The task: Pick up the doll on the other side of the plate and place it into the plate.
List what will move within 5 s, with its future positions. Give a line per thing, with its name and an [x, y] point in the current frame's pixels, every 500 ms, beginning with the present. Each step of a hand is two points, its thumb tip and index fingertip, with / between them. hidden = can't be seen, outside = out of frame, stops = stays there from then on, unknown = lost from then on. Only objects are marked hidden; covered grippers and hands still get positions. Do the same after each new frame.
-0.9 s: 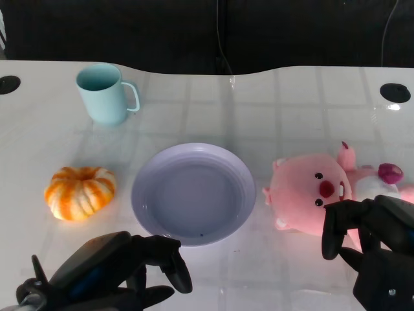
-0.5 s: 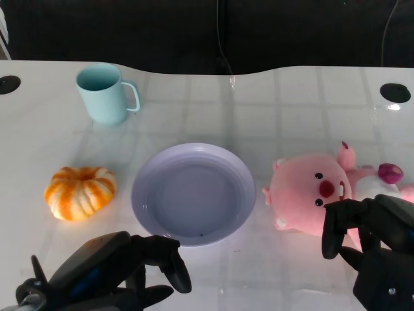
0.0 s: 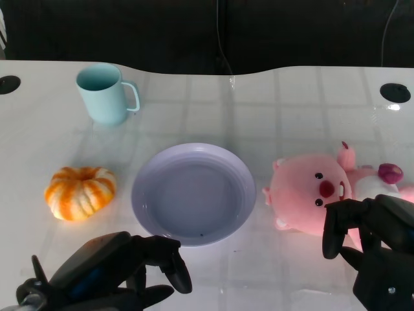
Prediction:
pink plush doll: [338, 194] [338, 194] [338, 194] [338, 194] [338, 188] [336, 176] [335, 170] [330, 160] [306, 143] [238, 150] [200, 160]
left robot hand: [173, 290]/[187, 291] [172, 289]/[186, 291] [172, 290]/[186, 291] [172, 293]/[186, 292] [174, 293]/[188, 292] [174, 298]/[188, 296] [174, 301]/[188, 298] [173, 301]/[188, 299] [174, 302]/[188, 300] [175, 305]/[189, 302] [180, 307]/[194, 305]
right robot hand: [341, 249]/[329, 257] [332, 232]/[310, 209] [338, 222]/[329, 157] [351, 230]/[345, 156] [354, 211]/[348, 168] [350, 193]/[344, 156] [347, 182]/[344, 151] [344, 168]/[344, 139] [329, 151]/[323, 117] [265, 154]/[252, 118] [229, 163]/[213, 128]

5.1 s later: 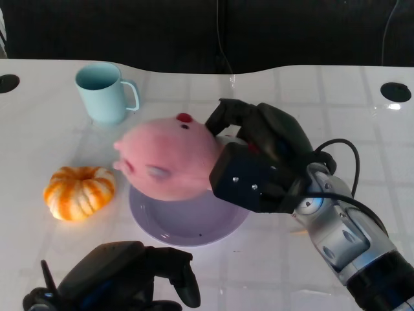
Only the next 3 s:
pink plush doll: [194, 163] [197, 172] [199, 180] stops
left robot hand: [181, 307]/[195, 305] [183, 307]/[196, 306] [184, 307]/[198, 306] [183, 305]/[197, 303] [178, 301]/[192, 299] [175, 301]/[189, 299] [173, 301]/[187, 299]
right robot hand: [224, 165]/[207, 131] [232, 172]/[214, 127] [251, 185]/[232, 132] [310, 218]/[289, 181] [341, 239]/[324, 244] [348, 248]/[334, 254] [353, 254]/[342, 262]

